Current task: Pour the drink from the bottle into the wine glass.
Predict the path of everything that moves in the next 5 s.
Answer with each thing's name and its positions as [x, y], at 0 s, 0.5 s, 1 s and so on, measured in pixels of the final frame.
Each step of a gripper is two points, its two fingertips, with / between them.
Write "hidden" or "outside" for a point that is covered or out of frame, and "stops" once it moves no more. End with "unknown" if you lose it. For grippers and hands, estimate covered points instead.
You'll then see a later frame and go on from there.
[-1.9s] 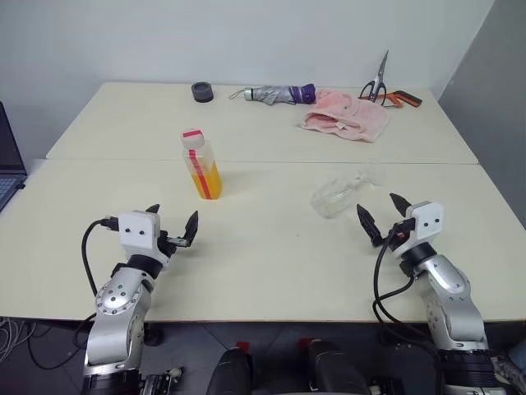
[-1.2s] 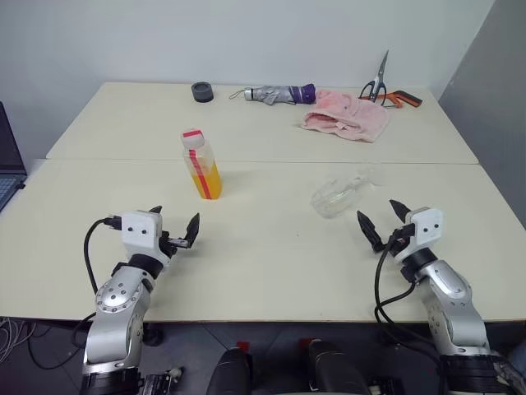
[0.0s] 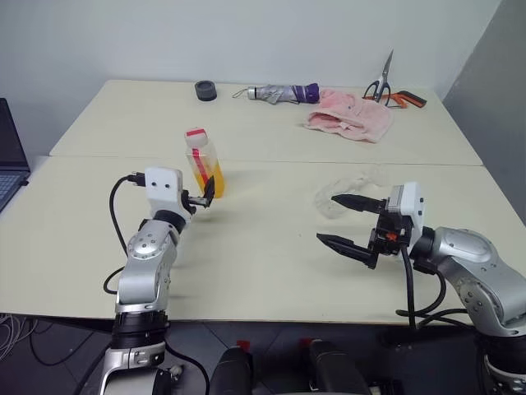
clear bottle of orange drink: [204, 167] [204, 167] [204, 167] [207, 166] [219, 170] [242, 182] [266, 194] [284, 206] [288, 209] stops
white bottle cap with red stripe: [194, 137] [194, 137] [196, 137] [199, 136] [213, 141] [237, 153] [261, 165] [282, 176] [289, 181] [293, 185] [293, 186]
left gripper: [174, 171]/[213, 175] [182, 151]/[220, 154] [186, 142]/[225, 145] [192, 144]/[222, 146] [209, 149]/[230, 152] [240, 160]/[257, 167] [270, 170]/[284, 182] [294, 183]/[303, 200] [299, 189]/[306, 208] [302, 193]/[308, 212] [302, 193]/[309, 212]
right gripper: [316, 235]/[331, 197] [308, 227]/[322, 188] [303, 223]/[317, 184] [302, 223]/[316, 184] [303, 220]/[318, 182] [304, 214]/[323, 179] [305, 208]/[328, 176] [295, 197]/[320, 167] [277, 195]/[301, 164] [268, 193]/[289, 163] [274, 189]/[284, 169]

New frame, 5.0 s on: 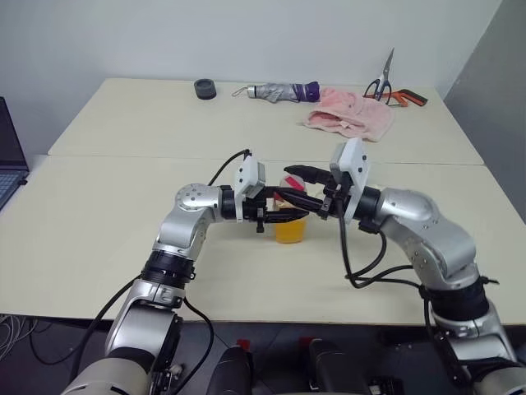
clear bottle of orange drink: [290, 211] [293, 212] [297, 211] [298, 210] [299, 210] [300, 206] [305, 205] [308, 204] [303, 206] stops
white bottle cap with red stripe: [293, 186] [297, 187] [302, 186] [304, 186] [304, 186] [305, 180] [309, 179] [312, 178] [308, 181] stops
left gripper: [302, 193]/[309, 212] [307, 194]/[312, 213] [311, 194]/[316, 213] [313, 194]/[317, 212] [314, 193]/[317, 213] [314, 188]/[319, 208] [318, 186]/[323, 206] [321, 186]/[326, 206] [317, 189]/[321, 209] stops
right gripper: [274, 189]/[284, 169] [279, 184]/[302, 161] [282, 179]/[318, 156] [284, 177]/[306, 163] [285, 181]/[303, 165] [295, 182]/[320, 154] [293, 177]/[325, 154] [292, 171]/[324, 157] [288, 178]/[305, 165] [293, 191]/[301, 162] [286, 190]/[305, 159]

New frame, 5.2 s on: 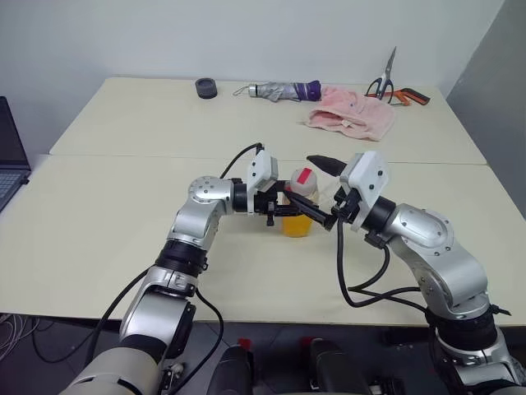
right gripper: [283, 190]/[307, 157] [289, 184]/[315, 155] [290, 184]/[317, 155] [289, 185]/[316, 156] [293, 184]/[321, 156] [296, 187]/[323, 157] [298, 187]/[324, 158] [302, 186]/[329, 157] [312, 191]/[337, 163] [307, 202]/[330, 171] [294, 192]/[320, 158]

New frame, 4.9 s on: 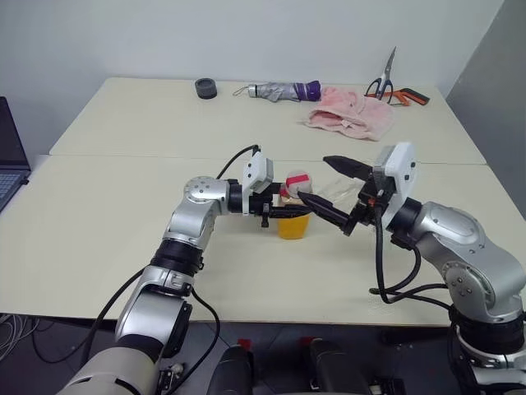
clear bottle of orange drink: [294, 207] [296, 208] [297, 208] [297, 207] [297, 207] [297, 207] [297, 205] [298, 207] [293, 207] [254, 184] [197, 169]
white bottle cap with red stripe: [298, 182] [300, 184] [301, 182] [301, 182] [301, 182] [301, 181] [303, 179] [329, 167] [399, 243] hidden hidden
left gripper: [309, 190]/[314, 209] [310, 192]/[315, 211] [310, 191]/[315, 210] [310, 190]/[315, 210] [310, 190]/[315, 210] [310, 190]/[315, 209] [310, 189]/[316, 208] [311, 190]/[316, 210] [307, 190]/[313, 210] [259, 163]/[272, 176] [192, 146]/[210, 154]
right gripper: [297, 192]/[322, 158] [285, 192]/[310, 160] [288, 187]/[313, 154] [287, 187]/[311, 153] [284, 188]/[307, 156] [280, 190]/[301, 163] [285, 183]/[299, 165] [312, 170]/[326, 153] [385, 240]/[404, 234] [367, 216]/[394, 194] [250, 207]/[269, 172]

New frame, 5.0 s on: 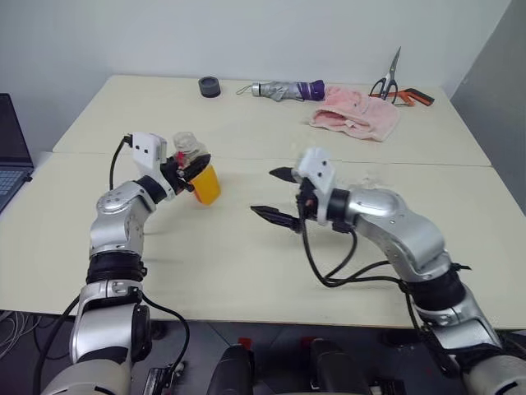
clear bottle of orange drink: [197, 169] [188, 165] [187, 165] [191, 164] [184, 166] stops
white bottle cap with red stripe: hidden [405, 244] hidden hidden [400, 243] [400, 243] [398, 240] [395, 237] hidden [400, 239] [398, 239]
clear wine glass: [348, 191] [346, 191] [346, 191] [349, 192] [344, 191] [343, 191] [341, 190] [336, 182] [314, 164] [279, 168] [280, 165]
left gripper: [192, 146]/[210, 154] [174, 146]/[206, 157] [168, 159]/[201, 168] [171, 182]/[204, 196] [228, 191]/[249, 219] [245, 197]/[262, 228] [250, 197]/[266, 229] [245, 193]/[263, 224] [218, 194]/[242, 219] [205, 189]/[230, 214] [201, 169]/[230, 195]
right gripper: [250, 207]/[269, 172] [233, 205]/[252, 171] [244, 216]/[263, 181] [295, 215]/[315, 176] [359, 203]/[368, 170] [360, 196]/[364, 167] [348, 190]/[351, 166] [341, 182]/[343, 170] [315, 179]/[321, 175] [274, 184]/[279, 179] [270, 181]/[277, 178]

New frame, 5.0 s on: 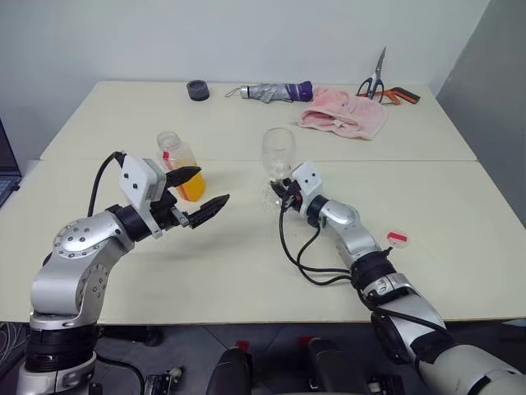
clear bottle of orange drink: [181, 167] [181, 167] [182, 167] [184, 166] [186, 165] [186, 165] [187, 165] [198, 153] [224, 124] [240, 115] [248, 110]
left gripper: [201, 169]/[230, 195] [202, 168]/[230, 195] [190, 171]/[219, 195] [170, 178]/[201, 195] [150, 184]/[183, 194] [164, 170]/[197, 182] [174, 160]/[203, 170] [192, 146]/[213, 155] [218, 120]/[239, 129] [238, 108]/[253, 121] [250, 98]/[260, 116]
right gripper: [270, 181]/[277, 178] [261, 191]/[286, 176] [264, 206]/[288, 183] [270, 227]/[289, 197] [275, 248]/[291, 211] [273, 250]/[288, 211] [273, 247]/[288, 209] [279, 230]/[298, 194] [296, 192]/[324, 162] [304, 183]/[333, 156] [306, 186]/[336, 160]

